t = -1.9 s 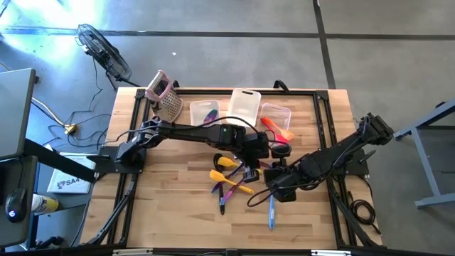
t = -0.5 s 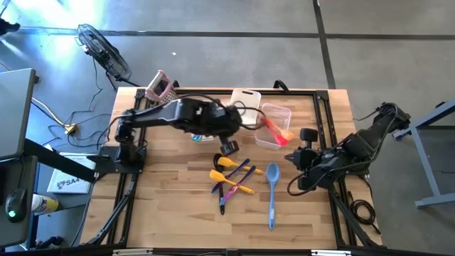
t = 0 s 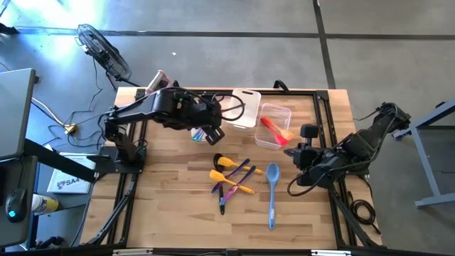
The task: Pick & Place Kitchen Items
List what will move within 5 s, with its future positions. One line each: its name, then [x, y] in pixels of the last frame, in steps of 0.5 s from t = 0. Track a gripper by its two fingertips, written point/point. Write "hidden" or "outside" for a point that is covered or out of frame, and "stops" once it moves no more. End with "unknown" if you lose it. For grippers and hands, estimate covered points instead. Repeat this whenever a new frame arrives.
robot's left gripper: [214, 116]/[214, 116] [212, 111]/[212, 111] [196, 106]/[196, 106] [190, 119]/[190, 119] [194, 122]/[194, 122] [197, 122]/[197, 122] [194, 122]/[194, 122] [197, 128]/[198, 129] [194, 128]/[200, 133] [201, 123]/[208, 129] [206, 144]/[210, 152]
robot's right gripper: [285, 151]/[285, 151] [285, 151]/[285, 151] [288, 151]/[288, 151] [286, 147]/[286, 147] [285, 148]/[285, 148] [285, 148]/[285, 148] [284, 148]/[284, 148] [284, 148]/[284, 148] [283, 149]/[283, 149] [282, 171]/[282, 171] [279, 189]/[279, 189]

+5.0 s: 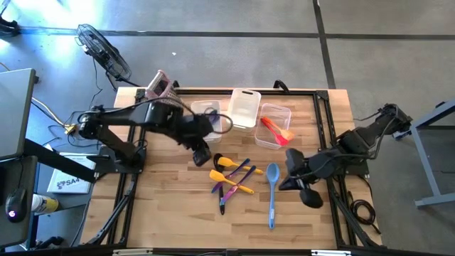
blue serving spoon: [272, 195] [272, 195] [272, 195] [272, 195] [272, 195] [272, 195] [274, 194] [276, 194] [286, 196] [288, 198] [272, 182]
robot's left gripper: [206, 144]/[210, 152] [203, 157]/[208, 166] [199, 167]/[204, 177] [199, 171]/[204, 181] [200, 172]/[204, 182] [200, 173]/[205, 183] [201, 173]/[205, 183] [201, 174]/[206, 184] [202, 174]/[207, 184] [202, 174]/[207, 184] [212, 176]/[215, 187]
robot's right gripper: [279, 189]/[279, 189] [271, 198]/[272, 190] [272, 187]/[279, 181] [268, 195]/[276, 191] [268, 191]/[276, 188] [267, 193]/[275, 190] [272, 192]/[276, 190] [274, 192]/[275, 191] [281, 194]/[282, 193] [284, 195]/[285, 195] [266, 181]/[266, 180]

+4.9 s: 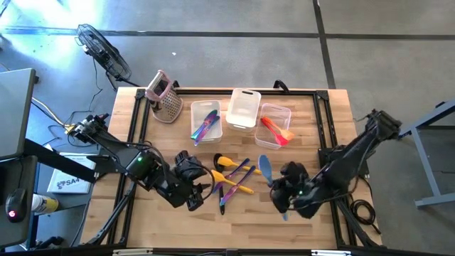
blue serving spoon: [274, 186] [266, 166] [257, 155] [250, 146] [247, 139] [242, 126] [234, 110] [228, 98] [233, 112] [232, 118] [235, 118]
robot's left gripper: [207, 174]/[211, 185] [235, 178]/[235, 191] [252, 159]/[252, 173] [256, 147]/[257, 159] [256, 145]/[257, 149] [255, 140]/[256, 143] [242, 119]/[244, 121] [227, 110]/[229, 111] [235, 122]/[237, 122] [228, 124]/[231, 124] [232, 127]/[234, 126]
robot's right gripper: [269, 184]/[270, 183] [265, 171]/[265, 169] [256, 159]/[256, 157] [248, 152]/[248, 149] [246, 150]/[246, 142] [272, 125]/[280, 107] [295, 119]/[304, 105] [297, 120]/[305, 107] stops

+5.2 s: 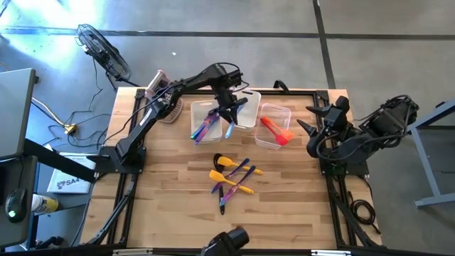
blue serving spoon: [236, 118] [244, 115] [247, 114] [247, 114] [247, 114] [247, 115] [248, 119] [249, 123] stops
robot's left gripper: [235, 126]/[237, 125] [245, 121]/[248, 119] [245, 118]/[248, 116] [245, 118]/[248, 116] [245, 117]/[248, 116] [244, 118]/[250, 115] [244, 119]/[251, 115] [239, 114]/[246, 109] [220, 123]/[226, 127] [216, 147]/[222, 157] [200, 151]/[207, 162]
robot's right gripper: [298, 120]/[306, 108] [299, 121]/[307, 110] [299, 124]/[306, 112] [299, 124]/[306, 112] [299, 124]/[306, 113] [299, 124]/[306, 112] [299, 125]/[306, 113] [298, 129]/[305, 117] [299, 133]/[303, 119] [280, 155]/[279, 140] [252, 164]/[249, 152]

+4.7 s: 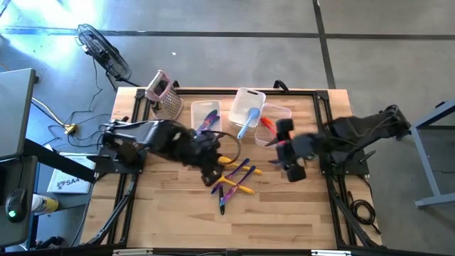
iridescent pink knife: [237, 186] [237, 186] [237, 186] [237, 186] [237, 186] [237, 186] [237, 186] [236, 182] [238, 181] [239, 177] [238, 171]
robot's left gripper: [213, 155]/[219, 165] [193, 150]/[199, 162] [191, 152]/[197, 165] [191, 158]/[196, 171] [191, 161]/[195, 174] [191, 161]/[195, 174] [191, 161]/[195, 175] [191, 161]/[195, 175] [191, 161]/[195, 175] [195, 165]/[198, 179] [211, 161]/[213, 174]
robot's right gripper: [269, 160]/[266, 146] [248, 170]/[244, 159] [249, 187]/[242, 177] [249, 186]/[242, 176] [249, 184]/[242, 175] [247, 184]/[241, 175] [246, 181]/[243, 176] [246, 179]/[246, 179] [251, 180]/[250, 179] [248, 172]/[247, 171] [248, 170]/[248, 168]

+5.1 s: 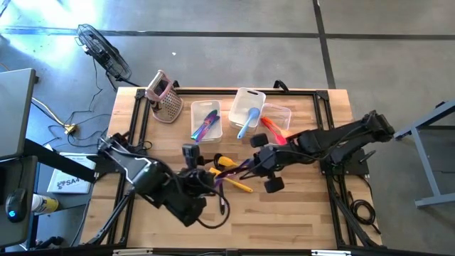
iridescent pink knife: [238, 169] [239, 167] [237, 166] [240, 157] [240, 157] [240, 157] [239, 155] [237, 151] [232, 147] [232, 132] [228, 117]
robot's left gripper: [213, 160]/[215, 174] [216, 158]/[214, 169] [217, 158]/[214, 167] [225, 149]/[222, 160] [226, 144]/[223, 155] [227, 147]/[223, 155] [228, 148]/[228, 148] [228, 147]/[228, 147] [225, 143]/[225, 144] [223, 137]/[223, 137] [220, 117]/[220, 117]
robot's right gripper: [249, 169]/[248, 168] [249, 168]/[248, 166] [247, 168]/[246, 167] [244, 162]/[244, 160] [244, 161]/[244, 159] [244, 160]/[243, 159] [244, 160]/[244, 159] [241, 156]/[240, 152] [239, 150]/[238, 141] [246, 137]/[246, 126] [265, 125]/[267, 115]

